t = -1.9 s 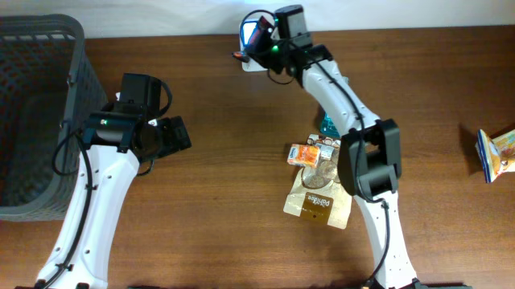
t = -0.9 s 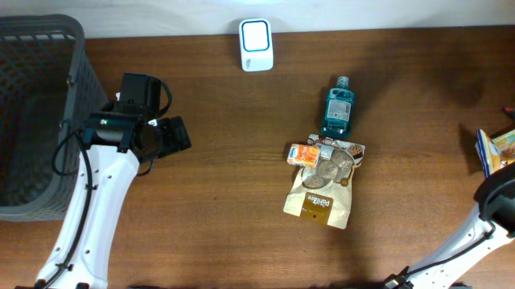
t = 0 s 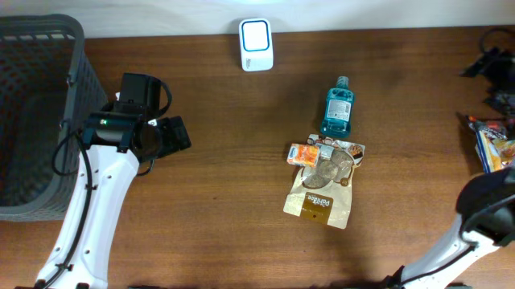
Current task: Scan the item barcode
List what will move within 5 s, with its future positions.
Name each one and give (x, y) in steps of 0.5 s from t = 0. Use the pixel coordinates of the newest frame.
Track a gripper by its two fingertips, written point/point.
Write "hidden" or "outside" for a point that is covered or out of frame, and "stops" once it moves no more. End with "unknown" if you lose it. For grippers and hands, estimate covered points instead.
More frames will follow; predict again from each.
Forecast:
small orange pack: (303, 155) (303, 155) (303, 155) (299, 161) (287, 129) (279, 136) (279, 137) (279, 138) (280, 123) (280, 105) (279, 97)
robot's right gripper: (453, 73)/(476, 99) (317, 123)/(344, 115) (294, 147)/(313, 132) (303, 155)/(303, 155) (291, 123)/(291, 123) (285, 131)/(286, 131) (281, 131)/(291, 132) (278, 135)/(290, 135) (279, 131)/(279, 131) (282, 94)/(282, 94) (282, 93)/(282, 94)

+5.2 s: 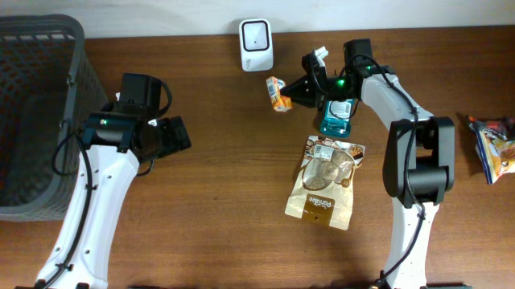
small orange pack: (278, 94) (266, 78) hidden hidden hidden (460, 78) (513, 133) hidden hidden (511, 130) (511, 130)
robot's right gripper: (282, 94)/(282, 94) (277, 53)/(277, 53) (276, 20)/(276, 20) (260, 28)/(260, 28) (323, 20)/(323, 20) (506, 86)/(506, 87) outside (482, 86)/(493, 101) (365, 56)/(397, 68) (318, 89)/(354, 90) (311, 118)/(351, 118)

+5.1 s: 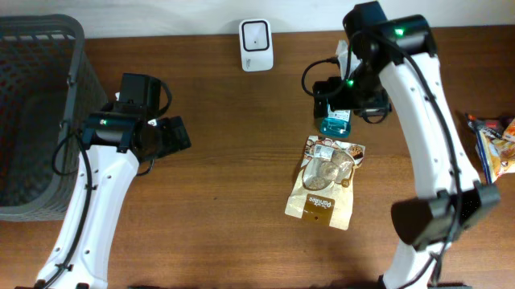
beige and brown pouch: (325, 182) (325, 182) (325, 182) (325, 182) (326, 181) (332, 176) (358, 175) (368, 181) (332, 186) (324, 185) (323, 184)
robot's right gripper: (312, 118)/(354, 117) (306, 156)/(346, 155) (301, 170)/(337, 174) (333, 156)/(368, 166) (326, 179)/(352, 189) (340, 183)/(340, 183) (380, 166)/(380, 166) (377, 169)/(378, 169) (298, 170)/(318, 168) (310, 155)/(348, 156) (302, 179)/(336, 174)

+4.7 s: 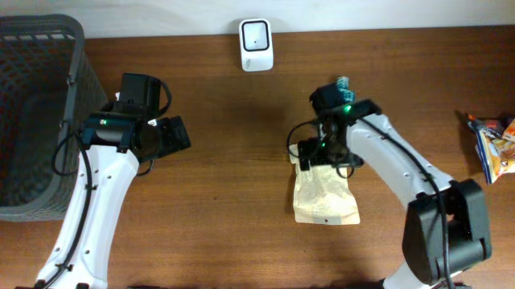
beige and brown pouch: (323, 185) (323, 183) (323, 180) (325, 178) (300, 122) (267, 56) (260, 42) (273, 43) (342, 48) (415, 54) (438, 57)
robot's right gripper: (304, 166)/(340, 164) (301, 179)/(335, 174) (312, 179)/(328, 177) (314, 176)/(326, 174) (293, 123)/(305, 121) (258, 41)/(269, 40) (257, 37)/(265, 39) (271, 37)/(278, 39) (283, 40)/(290, 42) (472, 58)/(473, 60) (498, 66)/(501, 69)

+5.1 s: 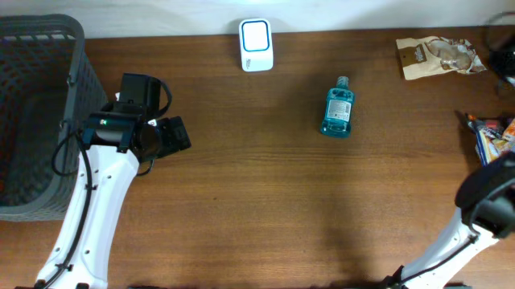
beige and brown pouch: (439, 58) (443, 56) (451, 52) (451, 53) (451, 53) (451, 53) (460, 63) (470, 84) (478, 103) stops
robot's right gripper: (489, 60)/(490, 60) (427, 55)/(427, 55) (432, 77)/(432, 77) (460, 92)/(460, 92) (479, 11)/(479, 11) (448, 52)/(448, 52) (464, 78)/(465, 78) (490, 117)/(490, 117) (502, 70)/(502, 71) (363, 70)/(396, 78) (318, 104)/(352, 103)

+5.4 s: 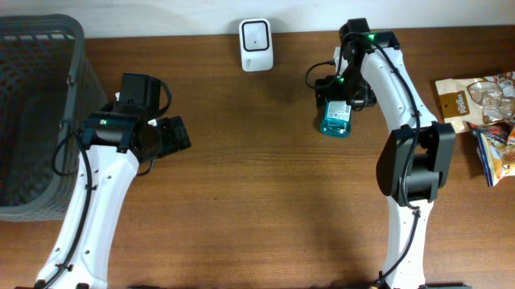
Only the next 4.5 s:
teal mouthwash bottle: (338, 108) (338, 108) (339, 108) (341, 108) (343, 108) (344, 107) (342, 106) (357, 112) (362, 113) (366, 114)
robot's right gripper: (318, 107)/(352, 106) (309, 116)/(343, 108) (323, 115)/(356, 106) (331, 115)/(359, 109) (334, 115)/(356, 109) (339, 110)/(353, 107) (337, 104)/(346, 103) (354, 104)/(374, 112) (352, 109)/(385, 116) (349, 119)/(380, 124)

